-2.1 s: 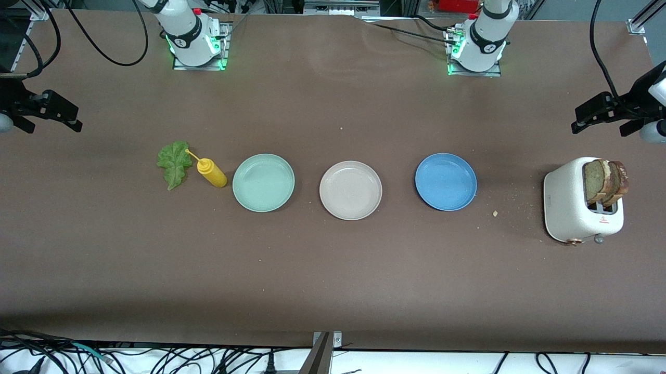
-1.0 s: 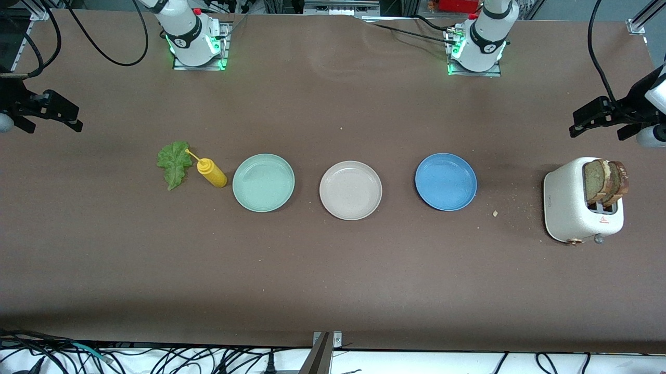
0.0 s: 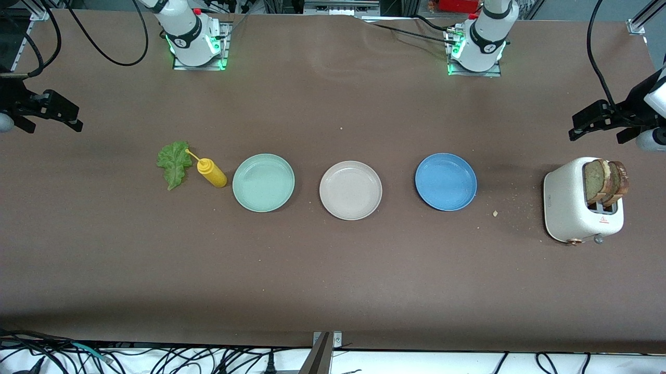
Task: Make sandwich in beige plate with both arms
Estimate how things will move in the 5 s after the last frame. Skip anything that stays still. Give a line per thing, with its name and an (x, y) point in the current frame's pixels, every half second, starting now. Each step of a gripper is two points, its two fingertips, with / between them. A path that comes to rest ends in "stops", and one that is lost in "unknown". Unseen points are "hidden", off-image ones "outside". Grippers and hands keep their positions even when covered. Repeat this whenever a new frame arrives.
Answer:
robot's left gripper: (572, 136)/(616, 139) (571, 139)/(615, 141) (571, 142)/(615, 145) (568, 145)/(611, 148) (565, 146)/(608, 150) (565, 147)/(608, 150) (571, 161)/(613, 162) (597, 173)/(637, 176) (596, 183)/(634, 188) (591, 185)/(626, 190) (582, 185)/(615, 189)

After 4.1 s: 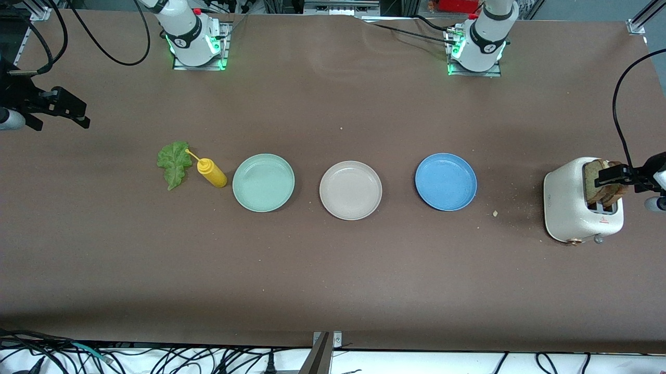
brown bread slice: (595, 182) (595, 182) (595, 182) (595, 182) (595, 182) (594, 182) (606, 179) (608, 176) (602, 173) (537, 169) (456, 162)
robot's left gripper: (597, 184)/(634, 188) (591, 185)/(625, 190) (582, 185)/(615, 189) (581, 184)/(614, 187) (586, 184)/(605, 186) (594, 184)/(599, 185) (609, 181)/(614, 183) (633, 173)/(638, 174) (612, 172)/(617, 174) (547, 170)/(550, 172) (460, 167)/(464, 168)

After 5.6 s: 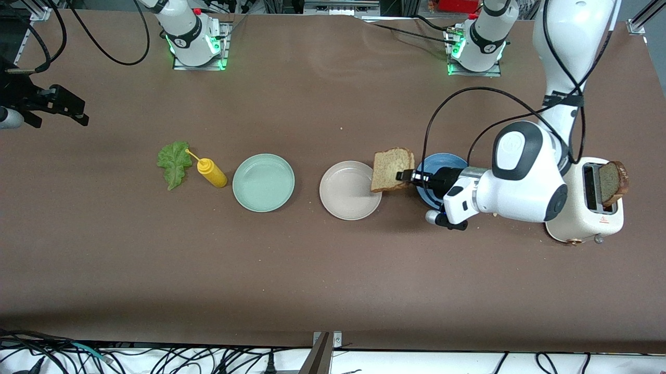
brown bread slice: (392, 169) (369, 190) (348, 193) (344, 187) (347, 186) (351, 189) stops
robot's left gripper: (397, 175)/(400, 176) (374, 194)/(377, 195) (351, 195)/(354, 196) (347, 190)/(350, 191) (349, 188)/(353, 189) (352, 190)/(372, 194) (368, 200)/(391, 205) (411, 215)/(436, 219) (455, 219)/(482, 222) (500, 207)/(529, 211) (520, 200)/(552, 204)
robot's right gripper: (42, 124)/(85, 122) (42, 124)/(85, 122) (41, 124)/(85, 122) (41, 124)/(85, 122) (41, 124)/(85, 122) (41, 124)/(85, 122) (48, 124)/(90, 122) (74, 137)/(113, 135) (96, 150)/(128, 137) (120, 169)/(139, 144) (151, 185)/(158, 158)

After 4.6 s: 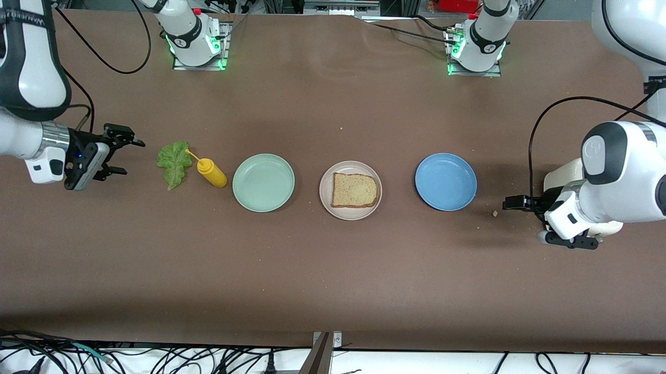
yellow mustard bottle: (210, 171) (210, 171) (210, 171) (210, 171) (210, 171) (212, 173) (220, 180) (229, 185) (239, 181) (250, 178) (272, 164)
robot's left gripper: (504, 205)/(534, 210) (525, 199)/(557, 203) (537, 183)/(571, 189) (550, 170)/(591, 176) (561, 147)/(605, 152) (568, 142)/(613, 144) (566, 141)/(611, 143) (562, 141)/(606, 144) stops
robot's right gripper: (125, 170)/(142, 145) (157, 188)/(163, 160) (191, 189)/(191, 162) (209, 188)/(207, 161) (217, 180)/(216, 163) (216, 179)/(215, 171) (214, 182)/(214, 180) (238, 190)/(238, 189) (256, 189)/(256, 187) (257, 185)/(257, 184) (284, 169)/(284, 168)

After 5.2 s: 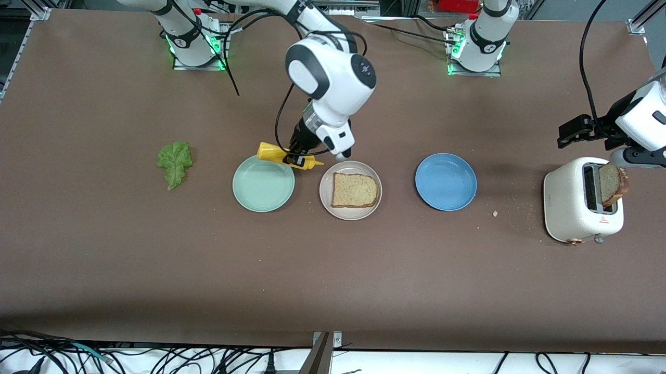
yellow mustard bottle: (285, 156) (283, 154) (269, 163) (256, 171) (238, 172) (217, 170) (209, 168) stops
robot's right gripper: (285, 162)/(285, 161) (283, 158)/(283, 157) (276, 155)/(276, 154) (249, 172)/(249, 170) (232, 180)/(232, 179) (208, 169)/(208, 168) (216, 167)/(215, 166) (215, 169)/(215, 167) (201, 186)/(199, 167) (160, 193)/(156, 163) (124, 195)/(128, 164)

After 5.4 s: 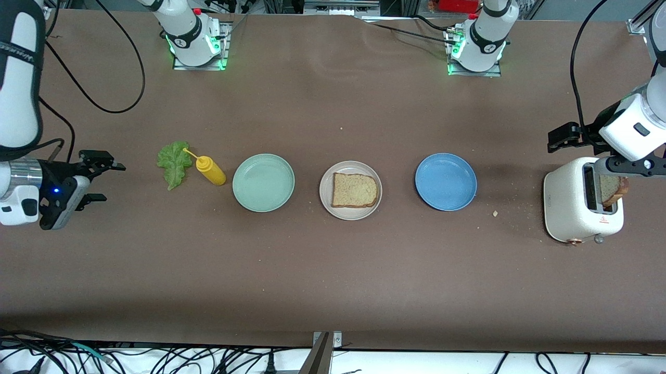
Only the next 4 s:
robot's right gripper: (105, 196)/(122, 168) (89, 193)/(118, 176) (58, 153)/(100, 148) (68, 133)/(106, 133) (48, 135)/(89, 135) (57, 128)/(97, 131) (51, 128)/(91, 130) (96, 140)/(127, 143) (128, 157)/(153, 161)

